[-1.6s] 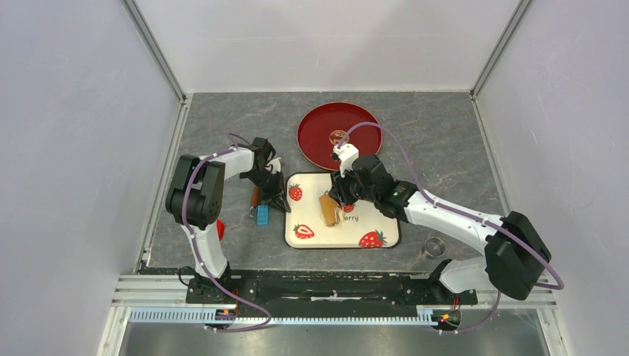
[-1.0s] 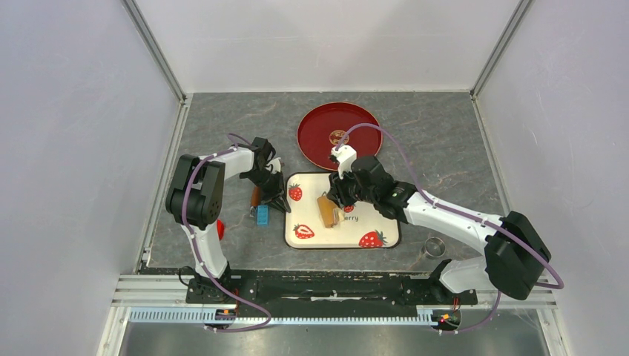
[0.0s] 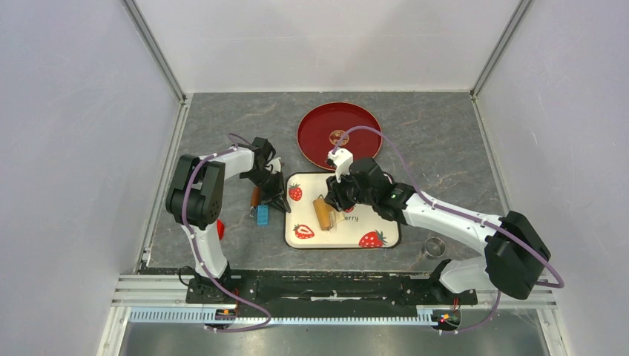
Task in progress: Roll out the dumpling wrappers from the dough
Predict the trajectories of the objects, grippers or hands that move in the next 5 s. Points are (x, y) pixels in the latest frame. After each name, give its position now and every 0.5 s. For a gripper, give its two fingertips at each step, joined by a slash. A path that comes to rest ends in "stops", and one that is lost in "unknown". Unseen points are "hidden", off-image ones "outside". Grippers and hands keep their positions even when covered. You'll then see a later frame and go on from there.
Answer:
wooden dough roller: (332, 210) (331, 214) (329, 217) (339, 211) (340, 210) (340, 210) (343, 208) (345, 208) (347, 207) (350, 207) (353, 205)
robot's right gripper: (327, 204)/(332, 200) (320, 216)/(325, 212) (326, 210)/(331, 205) (336, 203)/(342, 198) (339, 205)/(345, 200) (343, 204)/(349, 199) (348, 202)/(354, 198) (351, 202)/(358, 198) (355, 202)/(362, 198) (359, 202)/(366, 198) (362, 202)/(370, 198)

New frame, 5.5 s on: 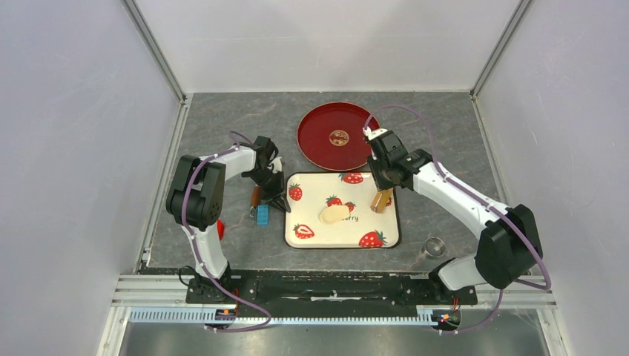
wooden dough roller: (383, 195) (371, 193) (358, 191) (359, 192) (360, 192) (361, 192) (365, 191) (368, 198) (363, 207) (358, 214) (357, 217)
strawberry-print tray: (342, 210) (341, 210) (340, 209) (343, 211) (347, 213) (348, 220) stops
pale dough piece: (335, 213) (334, 213) (332, 213) (335, 215) (340, 218) (343, 224) (342, 228) (350, 227) stops
robot's left gripper: (287, 211)/(288, 210) (286, 210)/(287, 210) (279, 206)/(290, 203) (285, 180)/(297, 180) (292, 184)/(292, 184) (280, 215)/(289, 214) (299, 193)/(307, 193) (305, 214)/(305, 214) (301, 221)/(301, 221) stops
robot's right gripper: (382, 184)/(389, 182) (372, 179)/(380, 176) (356, 180)/(364, 177) (356, 180)/(364, 178) (357, 181)/(365, 178) (357, 181)/(365, 178) (363, 180)/(371, 177) (368, 187)/(376, 184) (357, 202)/(363, 197) (356, 208)/(361, 203) (351, 211)/(357, 206)

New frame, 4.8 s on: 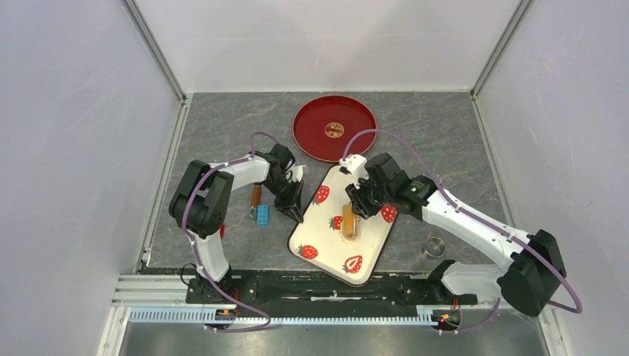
wooden dough roller: (358, 216) (357, 217) (360, 219) (359, 221) (357, 222) (356, 222) (354, 222) (352, 223) (344, 225) (327, 232) (342, 201)
robot's right gripper: (353, 211)/(358, 205) (353, 211)/(359, 206) (356, 213)/(362, 208) (356, 218)/(362, 212) (355, 219)/(361, 213) (354, 220)/(360, 215) (350, 220)/(356, 215) (348, 220)/(354, 215) (340, 226)/(346, 221) (332, 234)/(338, 229) (341, 199)/(348, 194)

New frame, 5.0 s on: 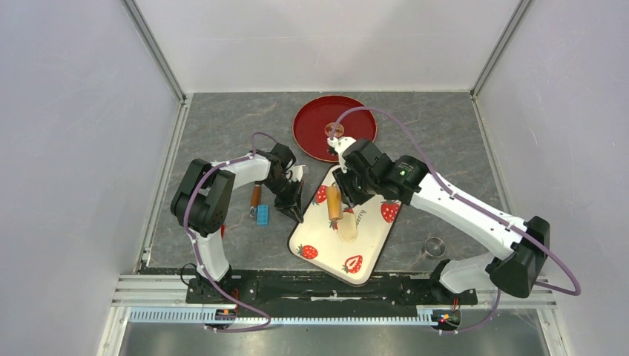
wooden dough roller: (343, 199) (360, 219) (359, 219) (357, 219) (353, 220) (344, 222) (332, 226) (335, 215) (346, 203) (354, 221) (352, 221)
robot's right gripper: (343, 199)/(351, 194) (359, 218)/(366, 213) (359, 220)/(366, 216) (354, 218)/(360, 213) (347, 216)/(353, 211) (340, 218)/(346, 214) (330, 226)/(336, 221) (331, 211)/(337, 207) (352, 212)/(359, 208) (356, 224)/(363, 220) (356, 234)/(361, 230)

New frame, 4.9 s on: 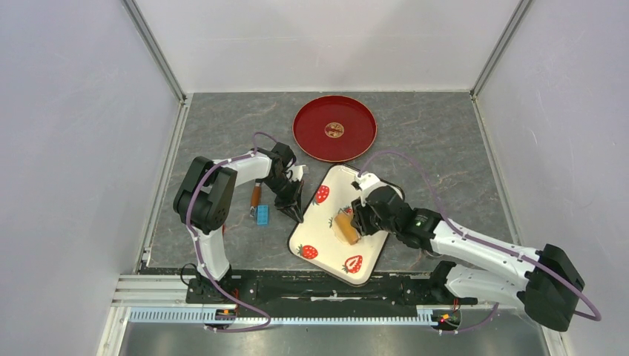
wooden dough roller: (353, 221) (350, 219) (348, 220) (346, 220) (342, 223) (344, 241) (348, 238) (347, 237) (348, 236) (350, 230) (352, 223)
robot's left gripper: (301, 220)/(301, 220) (301, 220)/(301, 220) (301, 220)/(301, 220) (301, 221)/(301, 221) (301, 221)/(301, 221) (301, 220)/(301, 220) (301, 220)/(301, 220) (296, 210)/(300, 210) (297, 207)/(301, 206) stops
robot's right gripper: (353, 226)/(359, 222) (356, 234)/(356, 233) (355, 234)/(355, 234) (353, 237)/(353, 236) (348, 239)/(349, 239) (351, 250)/(351, 250) (362, 248)/(362, 248) (352, 230)/(365, 223) (348, 208)/(369, 205) (349, 207)/(359, 206) (349, 196)/(353, 196)

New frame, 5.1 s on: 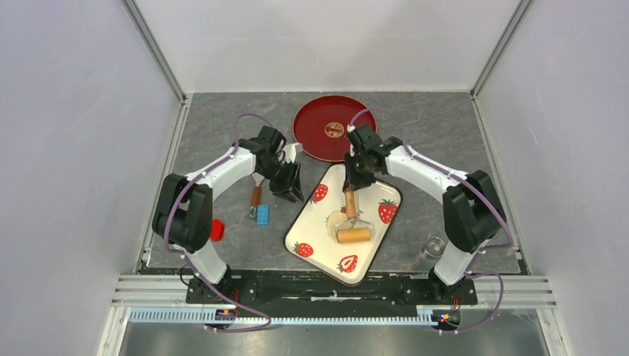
wooden dough roller: (353, 222) (335, 188) (333, 187) (326, 179) (307, 155) (295, 137) (284, 123) (281, 121) (294, 127) (338, 145) (360, 173)
robot's left gripper: (297, 201)/(303, 201) (319, 177)/(324, 178) (328, 188)/(332, 188) (325, 187)/(325, 187) (295, 159)/(295, 159) (288, 146)/(288, 146) (275, 122)/(275, 122) (272, 121)/(272, 121) (267, 120)/(274, 129) (298, 161)/(312, 174) (298, 184)/(309, 185)
robot's right gripper: (347, 189)/(351, 189) (334, 152)/(339, 152) (333, 151)/(339, 151) (329, 146)/(342, 147) (342, 116)/(365, 123) (329, 115)/(344, 126) (307, 125)/(317, 138) (294, 127)/(299, 135) (296, 129)/(299, 133) (344, 135)/(349, 138) (365, 169)/(372, 170)

